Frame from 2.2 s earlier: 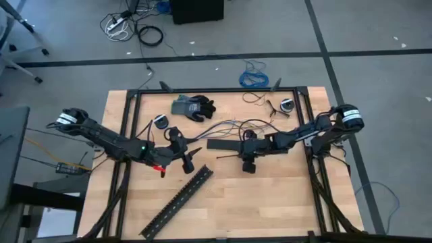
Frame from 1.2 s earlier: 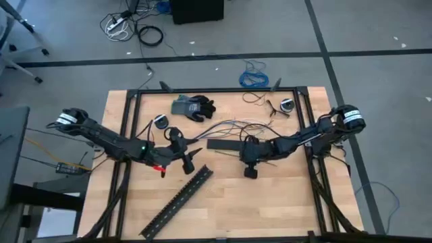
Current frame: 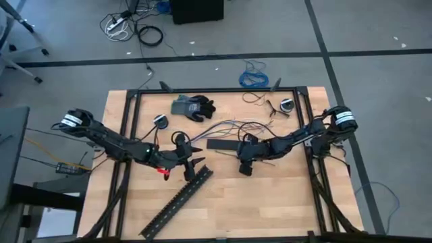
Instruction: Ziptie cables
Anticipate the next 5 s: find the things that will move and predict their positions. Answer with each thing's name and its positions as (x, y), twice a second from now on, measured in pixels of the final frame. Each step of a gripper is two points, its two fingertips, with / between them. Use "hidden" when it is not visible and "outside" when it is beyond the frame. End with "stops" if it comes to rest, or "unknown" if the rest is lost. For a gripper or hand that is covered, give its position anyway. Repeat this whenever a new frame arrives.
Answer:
black zip tie: (246, 157) (241, 161) (237, 164) (234, 166) (232, 164) (230, 163) (228, 165) (226, 169) (224, 172) (221, 171) (218, 169)
left gripper: (205, 158)/(203, 149) (208, 160)/(206, 150) (210, 161)/(209, 151) (211, 161)/(211, 151) (212, 159)/(211, 149) (212, 158)/(210, 147) (212, 156)/(210, 148) (212, 154)/(211, 149) (212, 152)/(212, 150) (212, 150)/(212, 148) (213, 147)/(212, 146)
right gripper: (237, 157)/(237, 155) (233, 160)/(233, 158) (229, 162)/(229, 161) (225, 163)/(225, 162) (223, 161)/(223, 159) (221, 158)/(221, 157) (221, 161)/(221, 158) (221, 164)/(220, 160) (221, 167)/(220, 162) (220, 164)/(219, 158) (218, 159)/(218, 153)

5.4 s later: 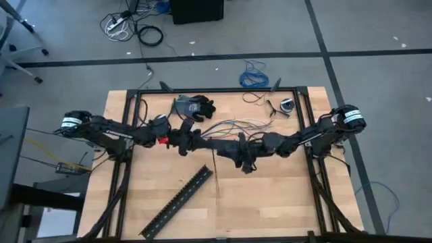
black zip tie: (215, 167) (217, 167) (218, 165) (221, 161) (221, 158) (221, 154) (221, 151) (221, 147) (221, 144) (221, 143) (221, 146)
left gripper: (213, 145)/(213, 144) (215, 142)/(215, 141) (215, 142)/(215, 140) (221, 137)/(221, 136) (220, 131)/(220, 130) (219, 125)/(219, 124) (218, 119)/(218, 117) (218, 116)/(218, 115) (217, 117)/(217, 116) (218, 130)/(218, 128) (221, 139)/(221, 138)
right gripper: (217, 155)/(217, 148) (216, 154)/(217, 150) (216, 153)/(217, 151) (217, 157)/(217, 155) (217, 158)/(218, 156) stops

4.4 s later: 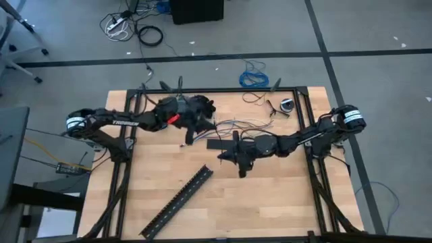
left gripper: (217, 128)/(217, 126) (221, 138)/(221, 137) (220, 141)/(220, 140) (219, 141)/(219, 139) (218, 140)/(218, 139) (218, 140)/(218, 139) (217, 140)/(217, 139) (217, 140)/(217, 139) (217, 140)/(217, 139) (217, 142)/(217, 141) (216, 143)/(216, 142)

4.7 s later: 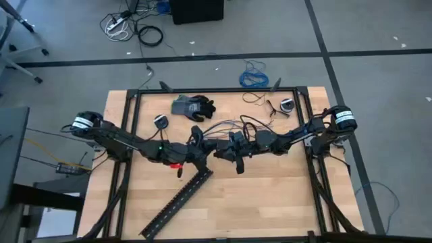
right gripper: (213, 155)/(213, 154) (213, 154)/(213, 153) (213, 153)/(213, 152) (213, 152)/(213, 150) (213, 152)/(212, 149) (215, 153)/(212, 147) (218, 152)/(212, 146) stops

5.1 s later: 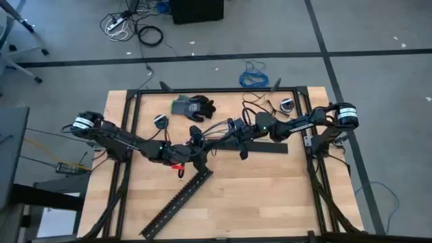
black zip tie: (214, 147) (214, 147) (214, 148) (211, 145) (207, 141) (194, 135) (180, 130) (175, 129) (176, 130) (180, 134) (183, 138)
left gripper: (215, 143)/(215, 142) (215, 145)/(214, 143) (215, 146)/(214, 145) (211, 143)/(211, 141) (207, 138)/(207, 136) (194, 131)/(193, 130) (180, 126)/(179, 125) (175, 127)/(175, 126) (176, 128)/(176, 127) (180, 134)/(180, 132) (184, 138)/(184, 137)
right gripper: (219, 149)/(213, 143) (220, 148)/(214, 141) (220, 147)/(215, 139) (221, 144)/(216, 137) (222, 141)/(217, 134) (217, 137)/(213, 131) (207, 137)/(205, 131) (199, 140)/(198, 134) (200, 136)/(199, 134) (202, 137)/(201, 135) (201, 142)/(200, 140)

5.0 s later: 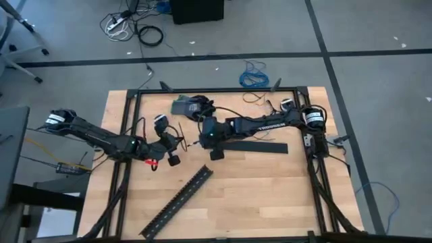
black zip tie: (183, 138) (192, 137) (196, 136) (197, 139) (197, 139) (198, 139) (197, 136) stops
left gripper: (184, 138)/(184, 137) (194, 138)/(193, 136) (196, 137)/(196, 136) (198, 139)/(197, 137) (199, 139)/(198, 138) (199, 139)/(198, 138) (198, 136)/(198, 134) stops
right gripper: (201, 142)/(200, 140) (199, 144)/(199, 142) (199, 146)/(198, 142) (207, 145)/(205, 138) (212, 142)/(211, 135) (216, 139)/(215, 133) (213, 138)/(213, 135) (211, 134)/(211, 132) (216, 133)/(215, 128) (210, 137)/(210, 129) (203, 133)/(203, 125)

